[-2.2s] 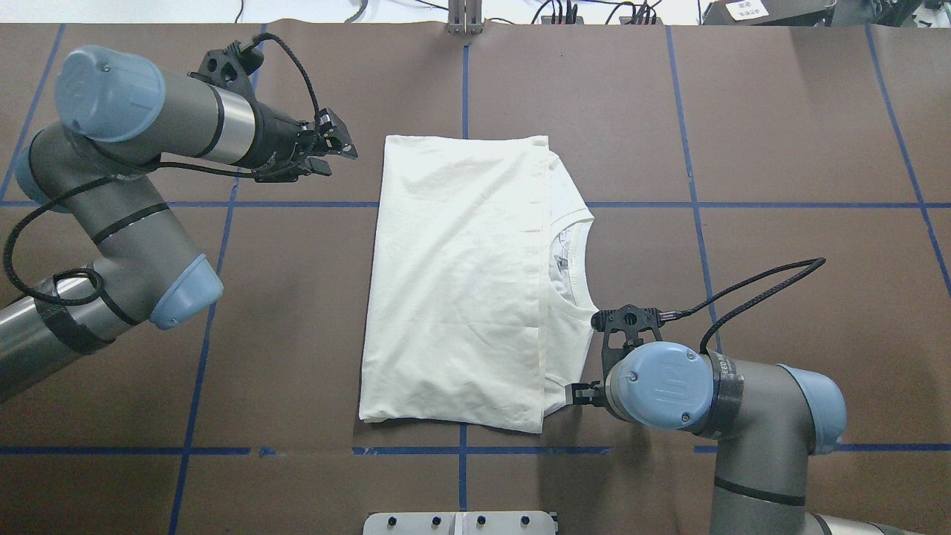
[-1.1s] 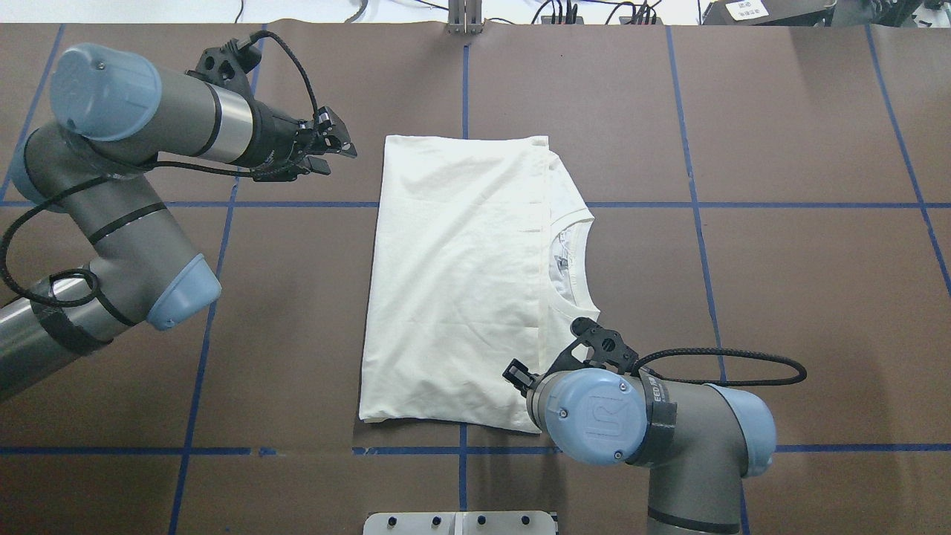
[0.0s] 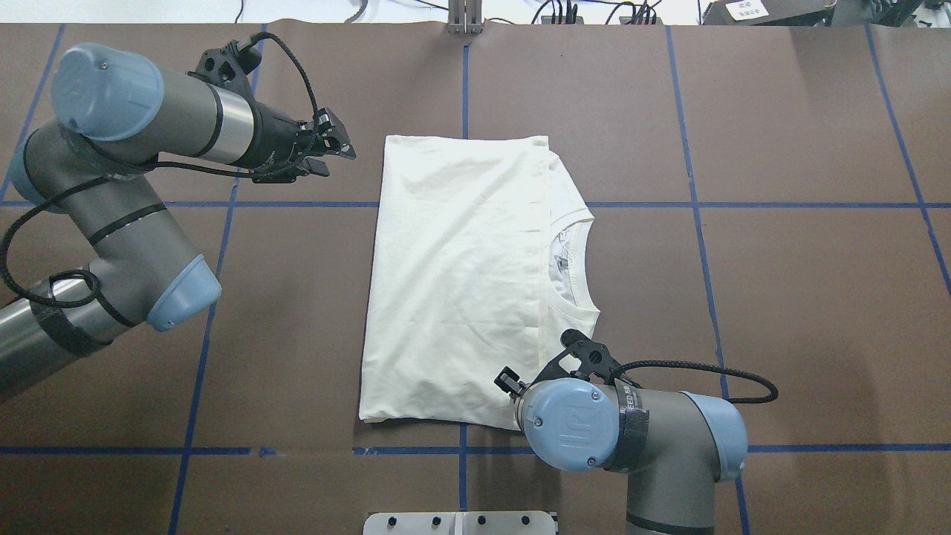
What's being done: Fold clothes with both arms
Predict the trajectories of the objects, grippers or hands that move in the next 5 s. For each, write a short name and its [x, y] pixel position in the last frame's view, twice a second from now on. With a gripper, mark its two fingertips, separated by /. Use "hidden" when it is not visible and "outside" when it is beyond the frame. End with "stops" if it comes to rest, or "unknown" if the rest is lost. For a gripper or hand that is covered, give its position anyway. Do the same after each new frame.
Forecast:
robot's left gripper: [329, 170]/[354, 154] [329, 170]/[353, 154] [328, 170]/[353, 155] [327, 171]/[352, 155] [330, 172]/[354, 155] [329, 208]/[353, 188] [350, 261]/[375, 240] stops
robot's right gripper: [519, 393]/[549, 419] [523, 397]/[549, 418] [527, 399]/[546, 414] [536, 406]/[537, 407] [543, 406]/[544, 407] [551, 418]/[552, 419] [550, 419]/[556, 423] [547, 409]/[576, 431] [547, 410]/[577, 433] [551, 415]/[570, 430] [557, 423]/[559, 424]

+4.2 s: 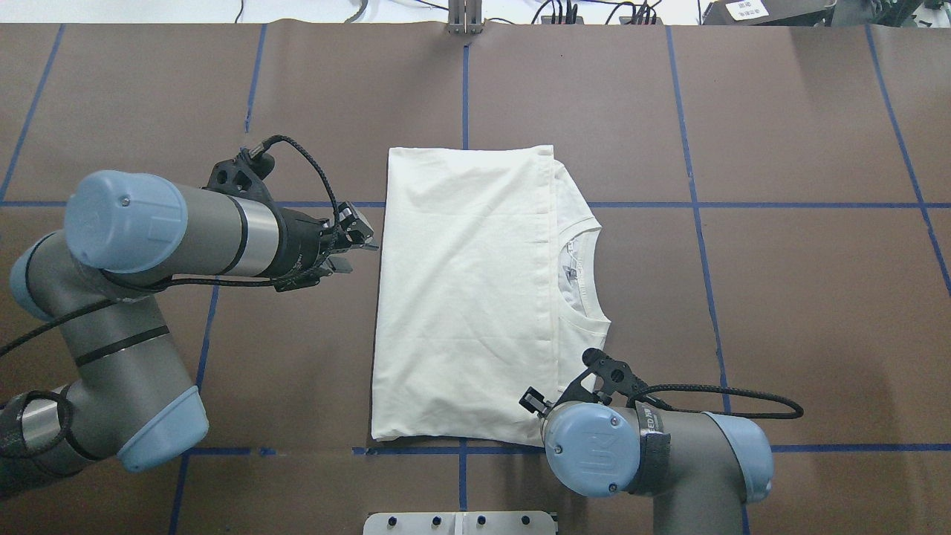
white t-shirt: [480, 296] [481, 298] [482, 300] [483, 302] [483, 302] [483, 302] [482, 312] [479, 318] [477, 301] [478, 293] [478, 284]
robot's left gripper: [351, 265]/[375, 244] [352, 265]/[376, 243] [356, 276]/[381, 254] [368, 361]/[396, 339] [366, 433]/[397, 411] [371, 451]/[397, 432] [384, 442]/[385, 441] [380, 453]/[381, 452] [388, 308]/[389, 307] [377, 269]/[378, 268] [382, 241]/[383, 240]
robot's right gripper: [547, 411]/[576, 434] [556, 420]/[563, 426] [556, 422]/[557, 423] [557, 420]/[559, 421] [557, 420]/[559, 421] [557, 419]/[559, 420] [553, 424]/[554, 425] [564, 432]/[565, 433] [567, 326]/[569, 327] [537, 280]/[539, 281] [534, 258]/[536, 259]

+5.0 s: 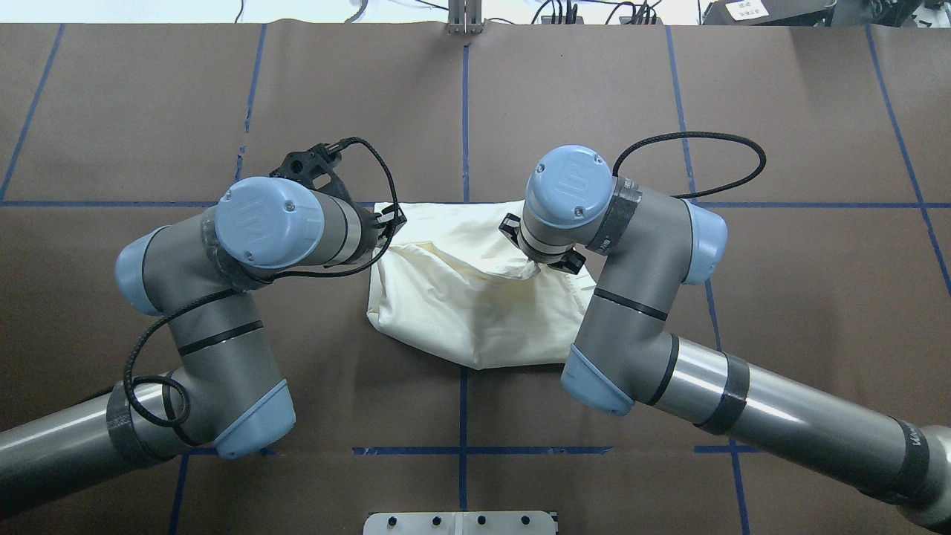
robot's left gripper: [382, 240]/[383, 239] [379, 223]/[379, 222] [375, 213]/[376, 212] [373, 203]/[383, 197] [359, 220]/[362, 218] [374, 240]/[374, 240] [391, 283]/[391, 283] [383, 319]/[383, 319] [385, 345]/[385, 345] [404, 312]/[404, 312] [419, 297]/[419, 297]
robot's right gripper: [534, 257]/[536, 258] [534, 247]/[535, 247] [537, 239]/[539, 240] [535, 236]/[537, 237] stops

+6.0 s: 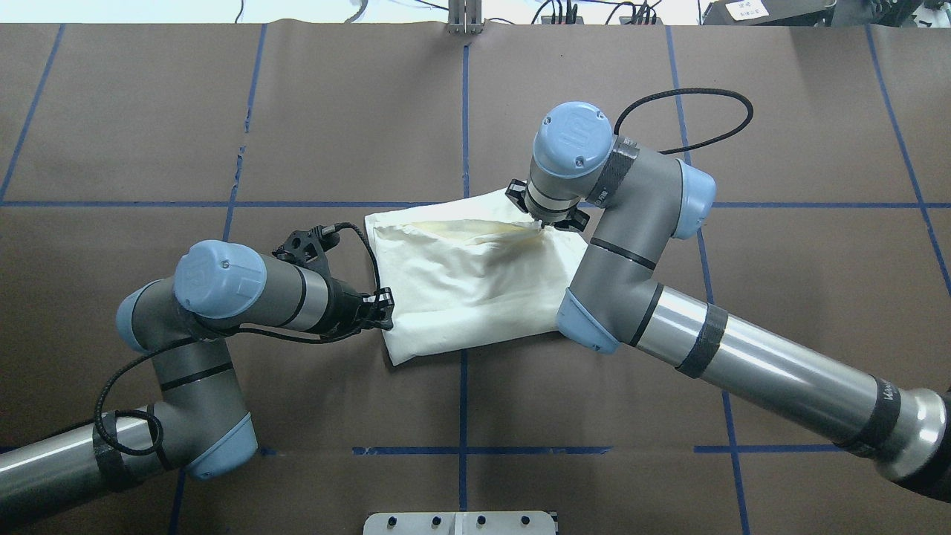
robot's left gripper: [390, 323]/[390, 323] [390, 325]/[390, 325] [393, 325]/[393, 325] [394, 325]/[394, 325] [395, 324]/[395, 323] [396, 316]/[396, 316] [308, 259]/[309, 259] [118, 213]/[118, 213] outside outside outside
robot's right gripper: [538, 221]/[543, 223] [530, 181]/[568, 199] [512, 233]/[547, 247] [525, 263]/[526, 264] [522, 222]/[522, 222] [552, 158]/[552, 158] [675, 135]/[675, 135] [855, 136]/[855, 136] [947, 173]/[947, 173] outside [948, 195]/outside

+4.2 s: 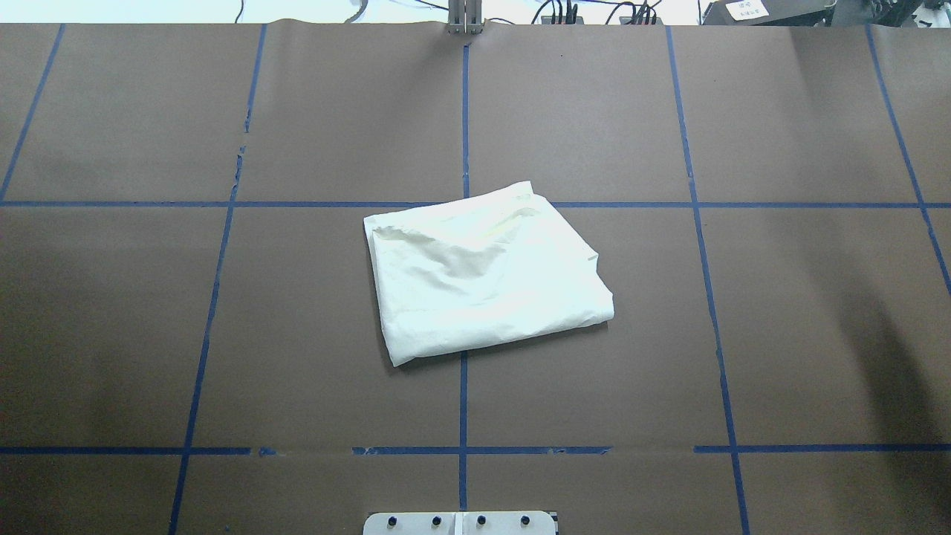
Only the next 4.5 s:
robot's right gripper: outside outside [948, 194]/outside [949, 192]/outside outside outside outside outside outside outside

